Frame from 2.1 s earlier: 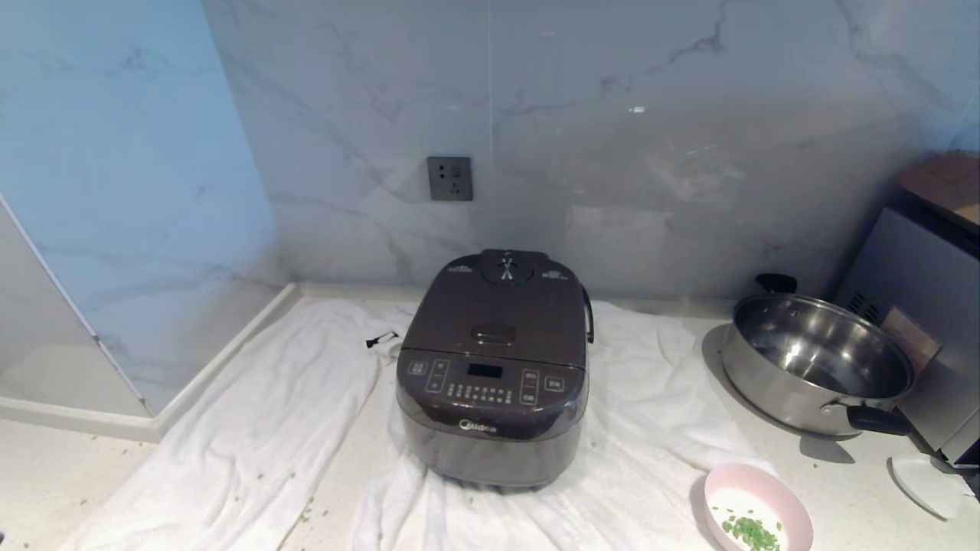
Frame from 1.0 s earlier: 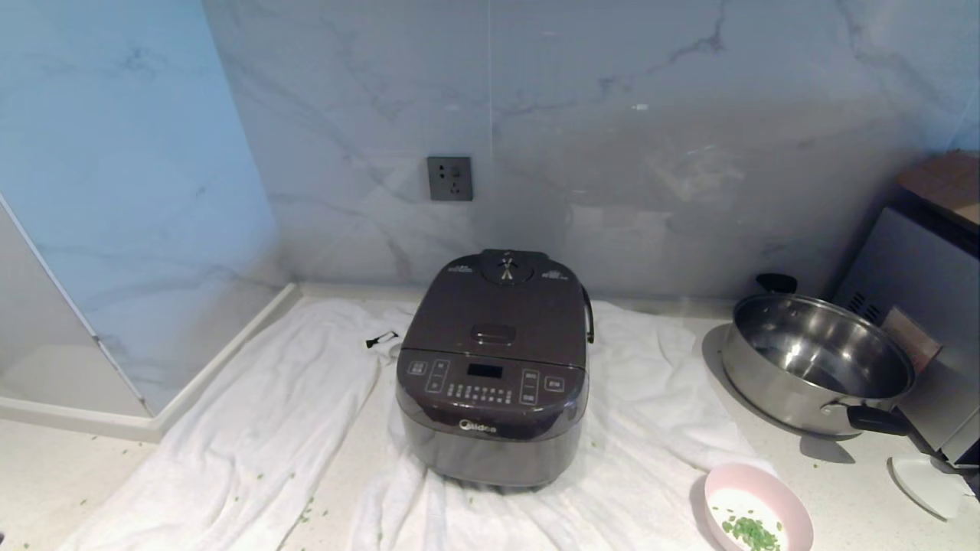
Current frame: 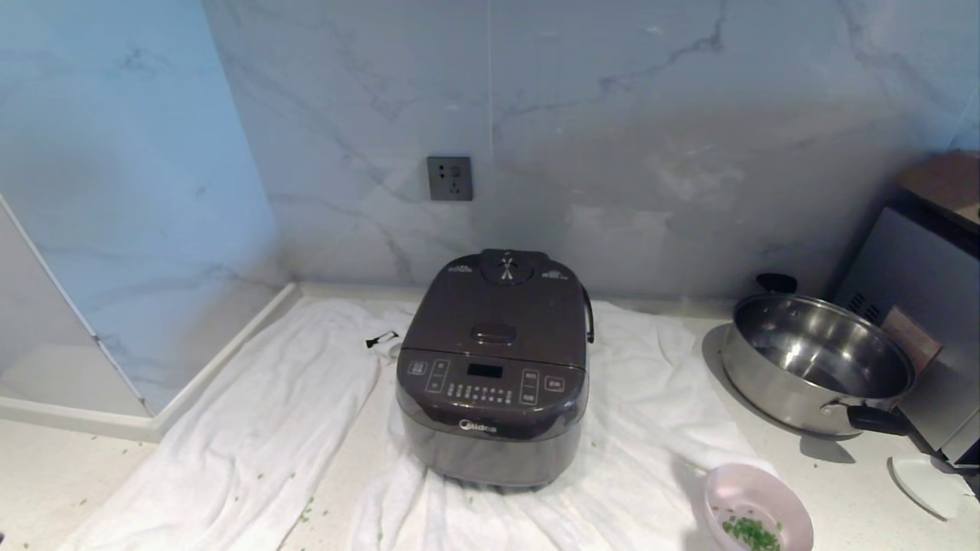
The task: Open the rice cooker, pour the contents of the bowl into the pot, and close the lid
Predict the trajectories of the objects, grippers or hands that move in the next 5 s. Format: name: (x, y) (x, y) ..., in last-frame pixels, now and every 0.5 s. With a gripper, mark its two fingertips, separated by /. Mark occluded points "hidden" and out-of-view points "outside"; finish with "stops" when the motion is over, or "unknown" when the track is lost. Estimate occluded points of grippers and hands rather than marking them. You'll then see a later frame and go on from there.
dark brown rice cooker lid: (498, 306) (498, 306) (498, 306) (498, 306) (498, 306) (498, 306) (498, 306) (498, 306) (498, 306) (498, 298) (502, 229)
robot's right gripper: outside (749, 224)/(750, 224) (614, 239)/(615, 240) (544, 303)/(545, 303) (523, 328)/(524, 328) (511, 331)/(512, 331) (509, 339)/(510, 340) (511, 344)/(512, 345) (516, 351)/(517, 351) (520, 335)/(521, 335) (527, 254)/(527, 254)

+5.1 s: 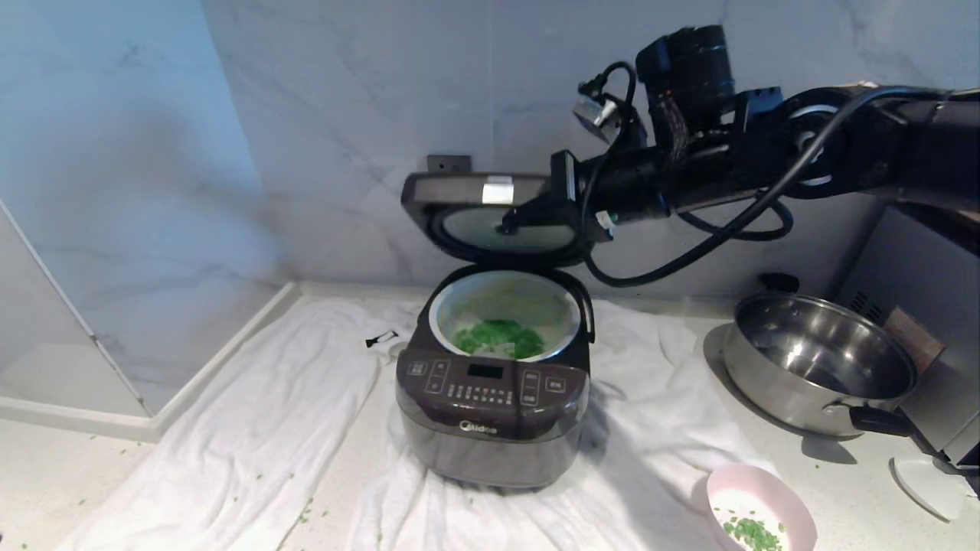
robot's right gripper: (527, 232)/(528, 233) (565, 156)/(566, 157) (663, 206)/(664, 207) (884, 214)/(885, 215) outside outside outside outside outside outside outside

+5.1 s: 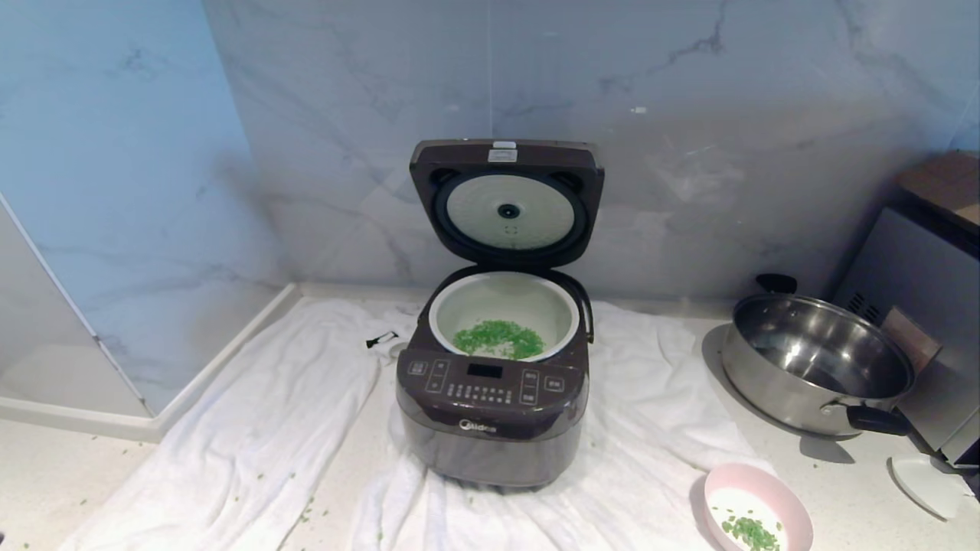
robot's right gripper: outside outside outside outside outside (963, 442)/(964, 443) (915, 528)/(917, 529) (853, 508)/(899, 531) (794, 511)/(859, 541) (777, 523)/outside (760, 521)/(832, 541)

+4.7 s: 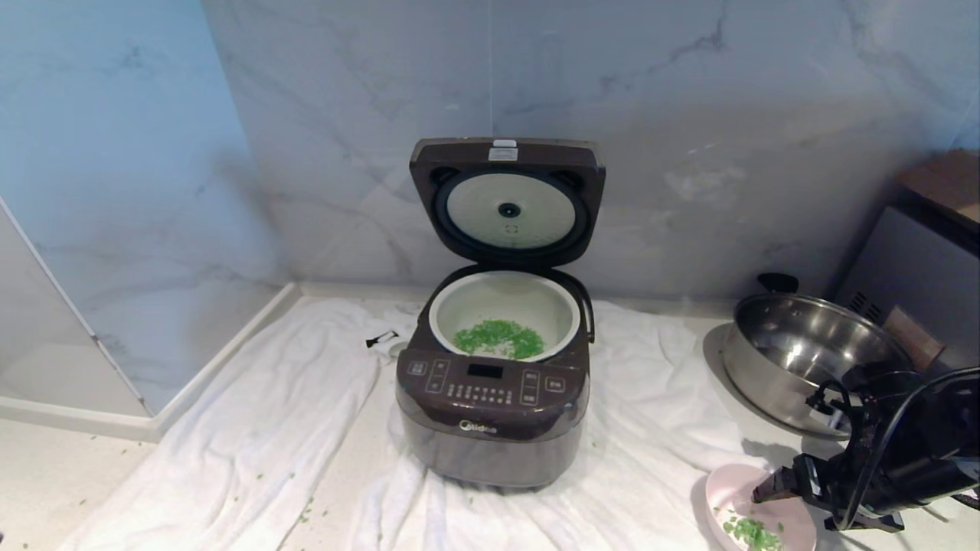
pink bowl with chopped greens: (758, 514) (760, 515) (761, 516) (764, 518) (786, 520) (803, 522) (798, 502) (790, 475) (773, 430) (761, 399) (766, 386)
robot's right gripper: (770, 517)/(840, 544) (754, 527)/(826, 545) outside outside outside outside (840, 535)/(842, 535) (829, 497)/(831, 498) (799, 459)/(801, 460) (794, 436)/(796, 437) (801, 424)/(802, 425)

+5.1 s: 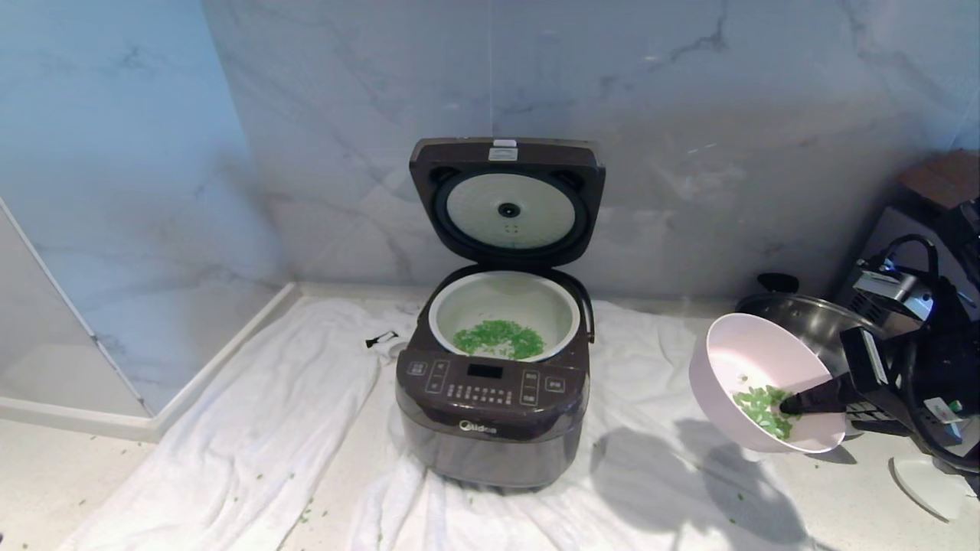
dark brown rice cooker lid: (507, 202) (507, 202) (507, 198) (502, 187) (641, 193) (816, 203) (885, 217) (931, 234) (947, 255) stops
pink bowl with chopped greens: (767, 384) (769, 387) (766, 389) (768, 390) (768, 389) (767, 387) (770, 392) (771, 395) (765, 395) (722, 389) (649, 371)
robot's right gripper: (801, 423)/(803, 424) (802, 428)/(804, 429) (802, 429)/(803, 431) (802, 429)/(803, 430) (802, 427)/(803, 428) (802, 427)/(803, 428) (805, 431)/(806, 432) (805, 433)/(807, 435) (804, 436)/(805, 438) (759, 427)/(761, 428) (684, 406)/(685, 407)

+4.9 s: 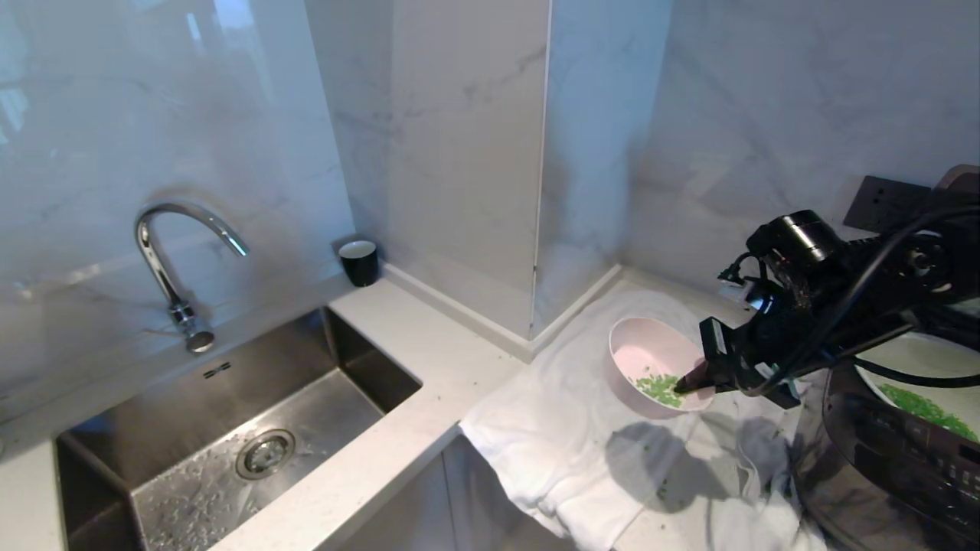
pink bowl with chopped greens: (658, 369) (590, 388) (571, 400) (570, 412) (569, 419) (569, 426) stops
robot's right gripper: (694, 408)/(695, 409) (631, 420)/(633, 420) (613, 430)/(614, 431) (613, 442)/(614, 443) (613, 445)/(614, 445) (594, 439)/(632, 449) (586, 417)/(642, 435) (586, 414)/(645, 433) (640, 409)/(643, 410) (750, 403)/(752, 404) outside

